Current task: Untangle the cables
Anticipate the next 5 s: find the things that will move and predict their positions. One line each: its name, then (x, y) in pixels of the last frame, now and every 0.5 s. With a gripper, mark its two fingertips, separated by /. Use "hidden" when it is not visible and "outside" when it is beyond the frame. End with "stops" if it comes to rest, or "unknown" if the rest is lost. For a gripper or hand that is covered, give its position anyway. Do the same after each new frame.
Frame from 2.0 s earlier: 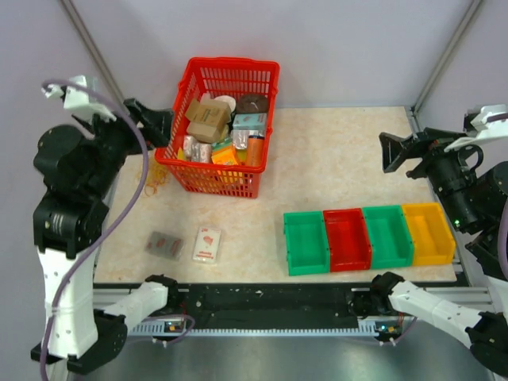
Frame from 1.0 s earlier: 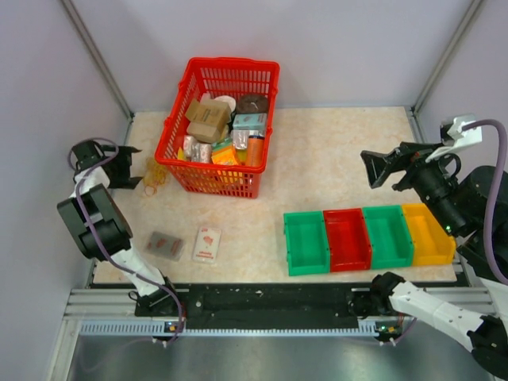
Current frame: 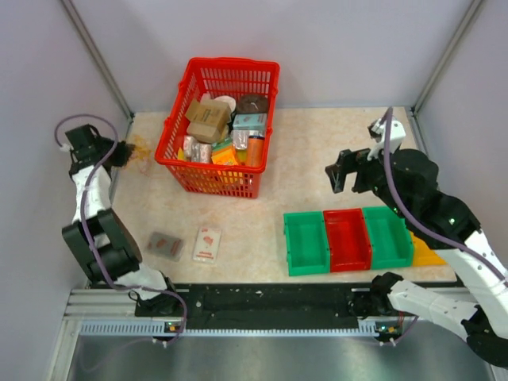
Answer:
yellow cable: (139, 149) (176, 133) (214, 213) (228, 227) (241, 241) (249, 242) (254, 239) (263, 218) (263, 194) (291, 156) (300, 165)
yellow cable: (139, 151) (176, 137) (215, 217) (228, 232) (241, 245) (246, 250) (248, 250) (249, 249) (250, 242) (254, 237) (273, 238)
thin red cable: (141, 156) (176, 145) (214, 224) (225, 237) (236, 248) (240, 252) (241, 252) (243, 249) (247, 246) (249, 245) (257, 247)
robot's left gripper: (133, 146)/(133, 146) (165, 136)/(165, 136) (209, 210)/(209, 210) (243, 236)/(243, 236) (248, 237)/(248, 237) (249, 238)/(249, 238) (249, 240)/(250, 240) (240, 246)/(247, 245) (241, 247)/(241, 247) (239, 249)/(239, 249) (237, 238)/(242, 238)
robot's right gripper: (328, 167)/(360, 158) (314, 175)/(344, 165) (280, 212)/(301, 195) (264, 232)/(276, 224) (254, 238)/(259, 233) (255, 236)/(260, 231) (261, 230)/(262, 230) (290, 182)/(290, 182) (282, 154)/(282, 154) (362, 23)/(362, 23) (343, 37)/(344, 37)

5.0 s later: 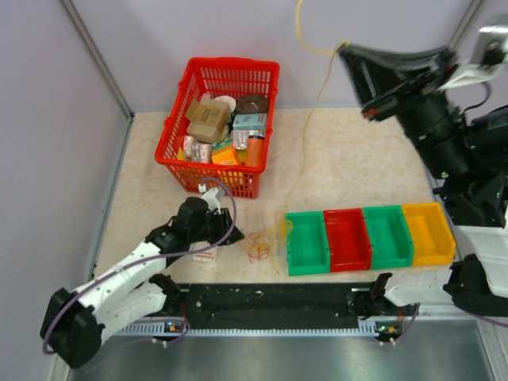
yellow cable: (301, 165) (283, 190) (268, 173) (255, 171) (255, 169) (258, 164) (257, 164) (255, 164) (259, 152) (298, 140) (320, 151)
yellow cable: (274, 238) (284, 234) (268, 242) (268, 240) (266, 238) (263, 233) (264, 236) (262, 237) (247, 228) (238, 222) (263, 241)
thin red cable: (258, 247) (260, 245) (260, 249) (259, 247) (259, 246) (258, 242) (258, 244) (258, 245) (252, 237) (235, 221) (256, 237)
robot's left gripper: (236, 235)/(243, 235) (251, 226)/(263, 233) (264, 218)/(276, 225) (252, 232)/(264, 239) (256, 226)/(256, 226) (235, 237)/(246, 239) (250, 216)/(260, 224) (258, 223)/(262, 226) (224, 233)/(224, 233) (218, 244)/(218, 244) (220, 245)/(220, 245)
robot's right gripper: (336, 46)/(337, 45) (271, 126)/(271, 126) (280, 96)/(280, 95) (243, 97)/(243, 96) (247, 90)/(247, 90) (268, 59)/(268, 58) (252, 71)/(252, 71) (251, 72)/(251, 72) (300, 14)/(301, 13) outside outside

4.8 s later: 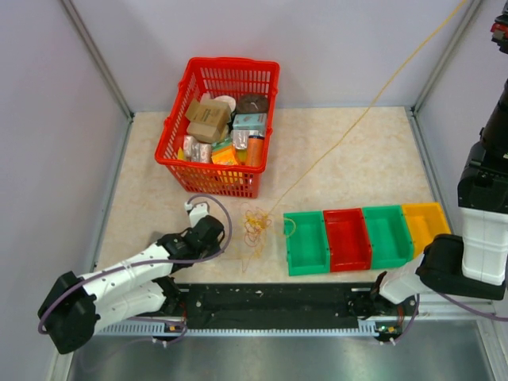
yellow cable: (337, 144) (285, 163) (243, 193) (214, 209) (210, 192) (204, 189) (200, 187) (202, 185) (123, 139) (129, 132) (201, 169)
yellow cable: (257, 231) (274, 260) (261, 255) (251, 250) (241, 244) (234, 250) (230, 252) (227, 253) (233, 253) (243, 254) (250, 255)
thin red cable: (254, 228) (259, 255) (254, 252) (249, 249) (240, 248) (229, 248) (224, 251) (222, 253) (231, 249) (239, 248) (241, 249)
robot's left gripper: (217, 246)/(217, 246) (228, 231)/(228, 231) (188, 188)/(188, 188) (180, 133)/(180, 133) (165, 109)/(165, 109) (170, 102)/(170, 102) (165, 98)/(165, 98) (173, 96)/(173, 96) (116, 78)/(116, 78) (36, 71)/(36, 71) (174, 123)/(174, 123)
robot's right gripper: outside (337, 12)/(338, 11) (296, 91)/(297, 91) (254, 225)/(254, 225) (265, 242)/(274, 233) (238, 237)/(250, 221) (227, 225)/(231, 222) (222, 231)/(229, 225) (238, 222)/(238, 222) (243, 237)/(262, 225) (236, 201)/(251, 171)

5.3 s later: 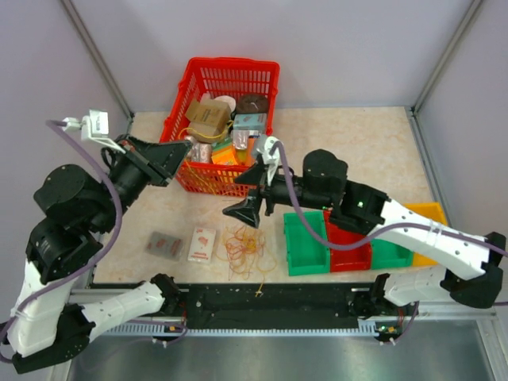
yellow cable: (206, 179) (216, 179) (219, 182) (221, 185) (228, 184) (347, 174) (391, 240) hidden hidden hidden hidden
robot's left gripper: (190, 140)/(190, 140) (200, 143)/(200, 143) (204, 142)/(204, 142) (206, 144)/(206, 144) (205, 149)/(209, 148) (212, 184)/(236, 187) (225, 197)/(247, 206) (225, 198)/(246, 207) (227, 204)/(247, 213) stops
robot's right gripper: (223, 209)/(234, 181) (212, 204)/(223, 183) (216, 201)/(222, 188) (217, 205)/(221, 197) (230, 197)/(230, 197) (340, 154)/(341, 154) (389, 188)/(389, 188) (423, 177)/(424, 177) (436, 192)/(436, 192) (406, 195)/(407, 196) (421, 155)/(422, 155)

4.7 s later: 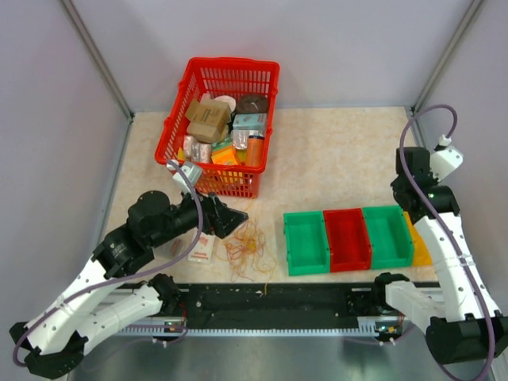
yellow cable: hidden hidden hidden hidden hidden (426, 226) (433, 220) (440, 201) (455, 172) (448, 194) (433, 221)
robot's left gripper: (227, 205)/(247, 214) (232, 206)/(252, 214) (235, 206)/(255, 213) (238, 205)/(258, 208) (238, 201)/(260, 202) (239, 201)/(260, 202) (240, 200)/(262, 201) (238, 199)/(262, 200) (236, 194)/(260, 200) (237, 196)/(258, 212) (238, 199)/(257, 217)
robot's right gripper: (409, 184)/(409, 184) (425, 148)/(426, 148) (431, 182)/(431, 182) (427, 205)/(427, 206) (444, 201)/(444, 201) (450, 178)/(451, 178) (470, 147)/(470, 148) (466, 119)/(466, 120) (481, 109)/(482, 109) (449, 157)/(450, 158) (444, 185)/(445, 185)

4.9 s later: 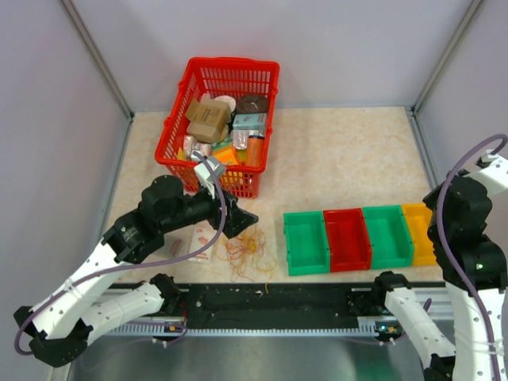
yellow cable: (433, 221) (434, 222) (435, 222) hidden (424, 230) (424, 230) (424, 230) (424, 230) hidden (424, 230) (424, 230)
robot's left gripper: (238, 199)/(257, 217) (238, 201)/(256, 218) (236, 203)/(255, 220) (235, 203)/(254, 220) (234, 204)/(253, 222) (234, 208)/(252, 226) (236, 209)/(254, 224) (237, 209)/(255, 224) (230, 210)/(253, 220) (223, 243)/(244, 244) (230, 251)/(252, 248)
robot's right gripper: (445, 183)/(446, 184) (453, 178)/(454, 178) (431, 194)/(432, 194) (413, 207)/(413, 207) (412, 207)/(412, 207) (406, 208)/(406, 209) (412, 216)/(412, 216) (417, 229)/(418, 231) (405, 197)/(430, 214) (248, 236)/(268, 225) (252, 265)/(265, 257)

